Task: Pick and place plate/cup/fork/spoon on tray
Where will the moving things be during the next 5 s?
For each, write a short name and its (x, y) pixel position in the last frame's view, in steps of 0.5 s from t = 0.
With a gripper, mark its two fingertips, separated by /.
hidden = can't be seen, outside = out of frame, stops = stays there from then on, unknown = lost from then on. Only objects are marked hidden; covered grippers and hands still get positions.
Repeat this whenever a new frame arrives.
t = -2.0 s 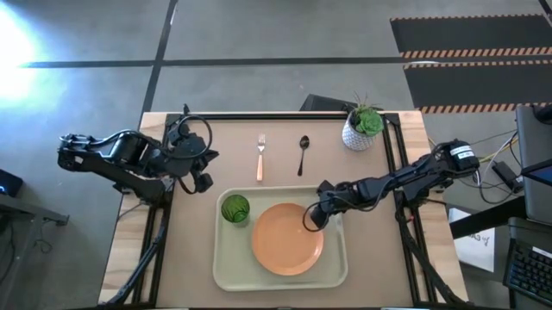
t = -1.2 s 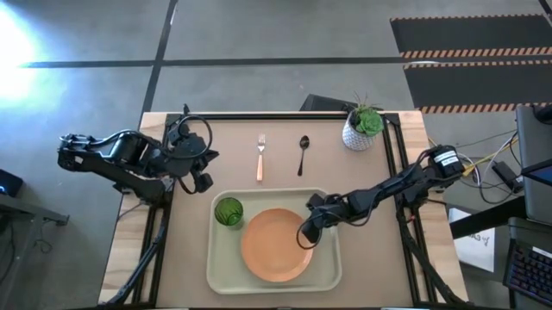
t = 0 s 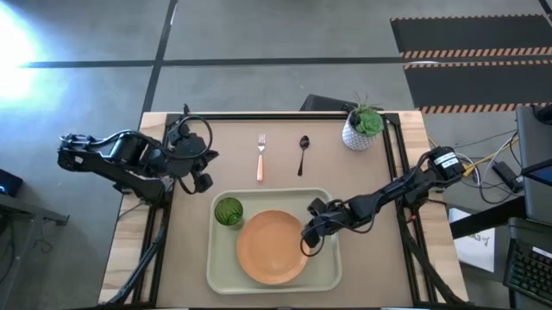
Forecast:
robot's left gripper: (217, 152)/(217, 152) (217, 154)/(217, 154) (214, 151)/(214, 151) (210, 149)/(210, 149) (208, 149)/(208, 149) (203, 147)/(203, 147) (201, 147)/(201, 147) stops
robot's right gripper: (304, 228)/(304, 228) (301, 226)/(301, 226) (296, 203)/(296, 203) (299, 175)/(301, 173) (299, 167)/(305, 162) (294, 163)/(299, 159) (297, 158)/(303, 155) (293, 159)/(299, 157) (294, 159)/(301, 157) (301, 160)/(303, 160) (303, 158)/(304, 158)

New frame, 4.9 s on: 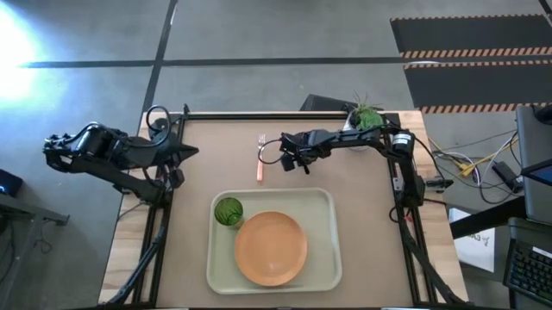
black spoon: (304, 153) (306, 148) (316, 180) (324, 208) (326, 226) (327, 244) (327, 249) stops
robot's right gripper: (302, 159)/(302, 159) (302, 154)/(302, 153) (312, 180)/(312, 180) (321, 222)/(321, 222) (326, 250)/(326, 250) (329, 258)/(329, 258) (327, 258)/(327, 258) (326, 258)/(327, 258) (324, 247)/(327, 247) (292, 197)/(294, 196) (265, 163)/(267, 162)

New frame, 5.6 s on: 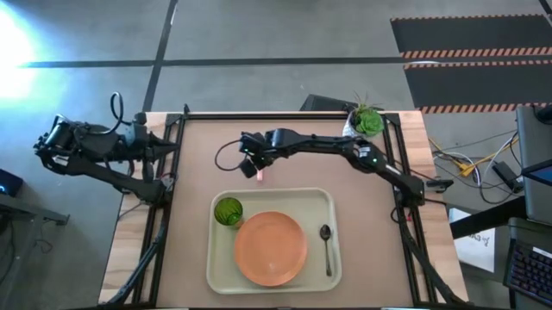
fork with peach handle: (260, 158) (260, 158) (260, 158) (260, 158) (261, 157) (269, 163) (281, 173) (294, 183) (313, 232) (317, 246) (317, 251)
robot's right gripper: (259, 162)/(261, 160) (254, 157)/(259, 154) (255, 163)/(262, 160) (257, 165)/(263, 162) (263, 165)/(264, 164) (264, 153)/(266, 153) (289, 141)/(291, 141) (296, 196)/(297, 196) (308, 244)/(310, 244) (316, 260)/(318, 260) (312, 266)/(314, 266)

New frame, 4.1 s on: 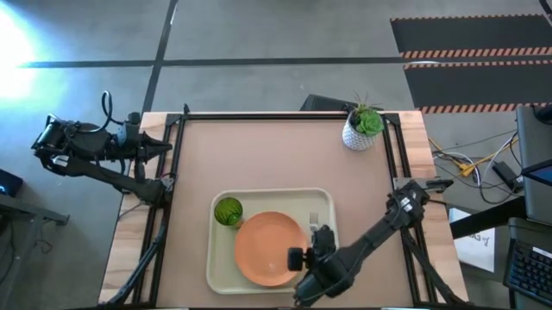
fork with peach handle: (317, 242) (317, 247) (317, 252) (316, 253) (315, 253) (315, 252) stops
robot's right gripper: (312, 253)/(314, 253) (316, 260)/(318, 260) (313, 265)/(315, 265) (313, 264)/(315, 264) (313, 263)/(314, 264) (316, 262)/(318, 262) (316, 259)/(318, 259) (316, 258)/(317, 258) (313, 259)/(318, 258) (317, 254)/(321, 254) (320, 240)/(324, 240)

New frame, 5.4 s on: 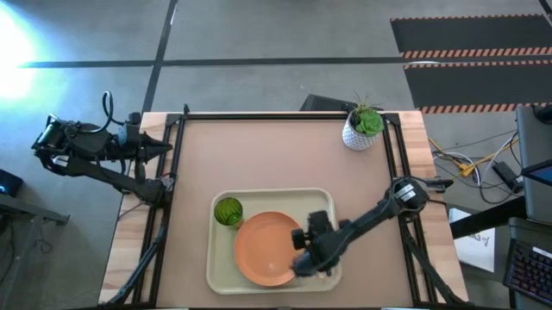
pale green tray: (274, 241) (274, 241) (274, 241) (274, 241) (273, 239) (277, 221) (280, 204) (282, 200) stops
orange plate: (271, 248) (271, 248) (271, 248) (271, 248) (270, 246) (273, 228) (277, 211) (278, 207) stops
green cup: (229, 213) (229, 213) (229, 213) (229, 213) (229, 211) (231, 195) (237, 178) (239, 174) stops
black spoon: (327, 249) (327, 249) (327, 249) (327, 249) (326, 246) (328, 226) (330, 210) (332, 206) stops
fork with peach handle: (318, 249) (318, 249) (318, 249) (318, 249) (317, 246) (319, 227) (322, 212) (323, 208) stops
robot's left gripper: (176, 147)/(176, 147) (176, 148)/(176, 148) (176, 148)/(176, 148) (176, 148)/(176, 148) (176, 148)/(176, 148) (176, 148)/(176, 148) (175, 149)/(175, 149) (175, 149)/(175, 149) (174, 149)/(174, 149) (174, 149)/(174, 149) (173, 136)/(173, 136)
robot's right gripper: (318, 226)/(319, 226) (297, 195)/(297, 195) (282, 190)/(282, 190) (279, 199)/(279, 199) (278, 195)/(278, 195) (280, 179)/(280, 179) (285, 165)/(285, 165) (288, 161)/(288, 161) (286, 158)/(286, 158) (290, 153)/(290, 153) (286, 142)/(286, 142)

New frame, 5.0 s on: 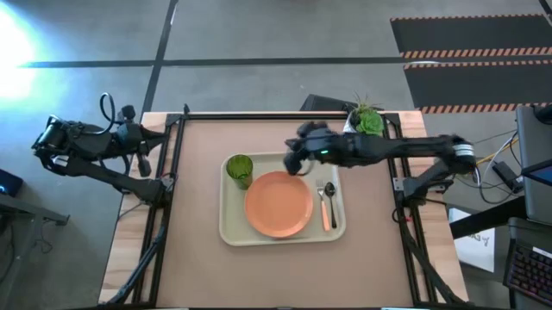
robot's right gripper: (286, 142)/(286, 142) (320, 147)/(320, 147) (356, 187)/(356, 187) (346, 209)/(346, 209) (347, 209)/(347, 209) (346, 210)/(346, 210) (341, 212)/(342, 211) (349, 208)/(350, 208) (344, 212)/(344, 212) (338, 217)/(338, 217) (332, 214)/(332, 214)

